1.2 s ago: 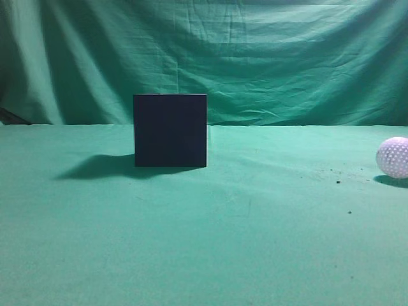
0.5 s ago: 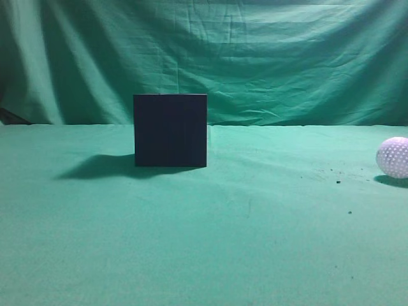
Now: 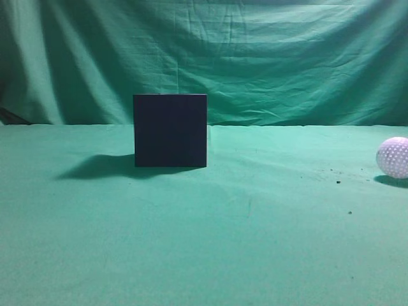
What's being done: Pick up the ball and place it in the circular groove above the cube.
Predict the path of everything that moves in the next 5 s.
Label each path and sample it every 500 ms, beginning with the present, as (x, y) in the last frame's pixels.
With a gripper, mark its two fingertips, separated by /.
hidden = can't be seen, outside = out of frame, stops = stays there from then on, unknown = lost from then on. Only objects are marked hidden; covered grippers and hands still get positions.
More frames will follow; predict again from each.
white dimpled ball: (397, 157) (397, 157) (397, 157) (397, 157) (398, 154) (331, 79) (235, 39) (173, 75) (174, 94) stops
robot's right gripper: outside outside outside (377, 122)/outside (370, 169)/(406, 166) (328, 96)/(352, 98) (163, 32)/(186, 40) (156, 81)/(178, 84) (149, 77)/(182, 81) outside outside

